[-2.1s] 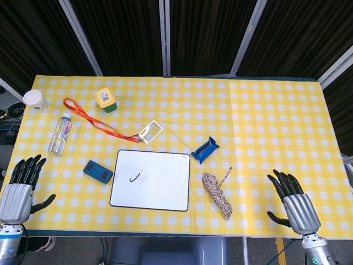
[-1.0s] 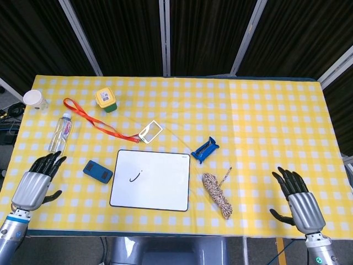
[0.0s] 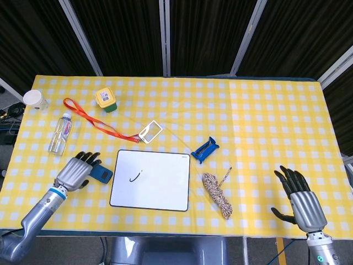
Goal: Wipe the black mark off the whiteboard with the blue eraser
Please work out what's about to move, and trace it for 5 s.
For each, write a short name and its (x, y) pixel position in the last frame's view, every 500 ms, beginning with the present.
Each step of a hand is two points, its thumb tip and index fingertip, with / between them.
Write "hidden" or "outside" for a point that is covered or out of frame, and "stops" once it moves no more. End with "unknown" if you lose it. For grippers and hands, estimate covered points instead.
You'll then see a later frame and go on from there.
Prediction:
blue eraser: (98, 172) (98, 171) (100, 171) (115, 168) (139, 175) (149, 182) (144, 180) (134, 176) (146, 179) (147, 173) (145, 171)
left robot hand: (88, 181)/(100, 161) (95, 181)/(107, 162) (100, 180)/(109, 162) (115, 178)/(122, 161) (139, 184)/(147, 167) (150, 190)/(158, 173) (145, 188)/(152, 172) (135, 185)/(142, 168) (147, 188)/(154, 171) (148, 182)/(156, 165) (147, 179)/(154, 163)

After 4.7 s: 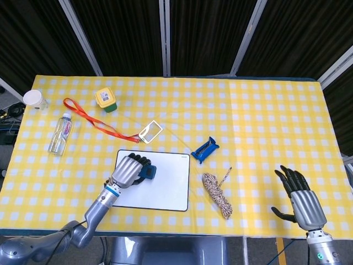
blue eraser: (142, 170) (148, 172) (162, 178) (151, 172) (153, 171) (155, 171) (152, 170) (140, 163) (111, 162) (92, 172) (97, 176)
left robot hand: (143, 178)/(150, 162) (149, 180)/(157, 163) (163, 187)/(170, 170) (152, 180)/(159, 163) (154, 179)/(162, 163) (156, 179)/(164, 163) (154, 178)/(161, 162) (142, 171)/(147, 155) (115, 171)/(119, 154) (95, 180)/(99, 159) (92, 186)/(97, 159)
right robot hand: (272, 208)/(275, 171) (273, 207)/(276, 169) (273, 208)/(276, 170) (271, 208)/(275, 171) (272, 208)/(275, 171) (272, 208)/(275, 171) (271, 209)/(274, 171) (270, 209)/(273, 172) (269, 210)/(271, 173) (268, 212)/(269, 175) (266, 214)/(266, 177)

